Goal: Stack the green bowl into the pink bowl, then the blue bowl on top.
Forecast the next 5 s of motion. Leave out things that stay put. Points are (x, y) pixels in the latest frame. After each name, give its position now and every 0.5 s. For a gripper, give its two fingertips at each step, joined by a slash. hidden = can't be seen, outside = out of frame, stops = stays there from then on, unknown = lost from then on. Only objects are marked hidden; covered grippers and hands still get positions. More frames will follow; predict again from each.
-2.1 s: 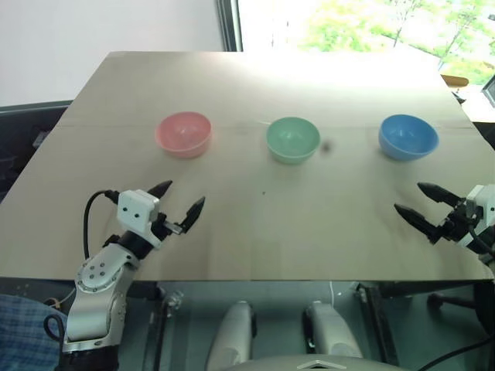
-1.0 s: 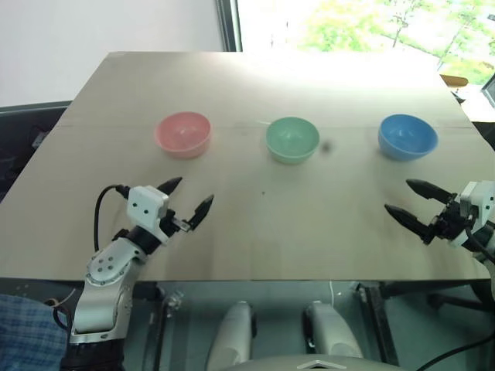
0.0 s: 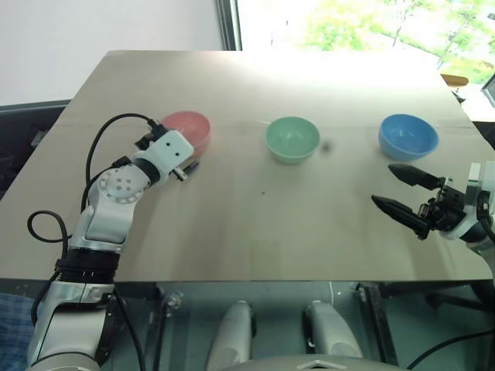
pink bowl: (184, 134) (184, 134) (188, 133) (213, 121) (237, 153) (261, 185) stops
left gripper: (170, 138)/(199, 162) (183, 138)/(206, 159) (192, 142)/(211, 159) (217, 142)/(227, 153) (246, 161)/(249, 185) (275, 179)/(271, 218) (229, 163)/(238, 197) (175, 154)/(196, 180) (164, 162)/(188, 187) (165, 162)/(189, 189) (166, 156)/(192, 184)
right gripper: (388, 165)/(371, 196) (391, 162)/(374, 192) (397, 160)/(379, 191) (397, 162)/(379, 192) (395, 164)/(378, 195) (394, 166)/(377, 198) (379, 152)/(362, 183) (360, 134)/(344, 164) (322, 129)/(317, 163) (299, 138)/(300, 166) (296, 148)/(296, 163)

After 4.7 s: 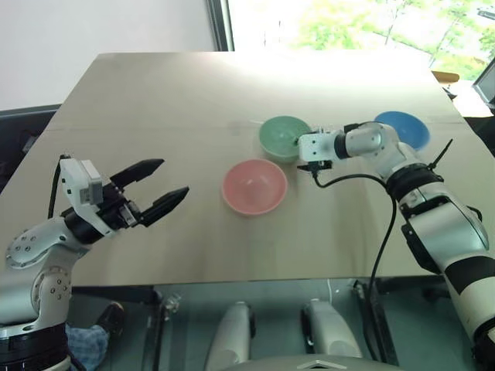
green bowl: (285, 139) (297, 129) (277, 156) (256, 183) (260, 185) stops
blue bowl: (408, 137) (408, 137) (408, 137) (408, 137) (408, 137) (408, 137) (408, 137) (369, 116) (314, 107) (267, 151) (261, 175)
left gripper: (164, 160)/(189, 187) (168, 154)/(193, 182) (178, 155)/(201, 184) (188, 156)/(208, 185) (198, 151)/(217, 182) (211, 147)/(227, 178) (224, 142)/(238, 175) (213, 148)/(229, 180) (199, 155)/(216, 186) (188, 163)/(206, 192) (187, 166)/(206, 195)
right gripper: (295, 143)/(297, 167) (297, 151)/(295, 160) (277, 161)/(283, 179) (258, 171)/(271, 197) (296, 159)/(306, 188) (345, 153)/(347, 173) (394, 147)/(388, 158) (359, 136)/(352, 146) (311, 134)/(302, 146) (270, 161)/(270, 181) (298, 154)/(297, 182)

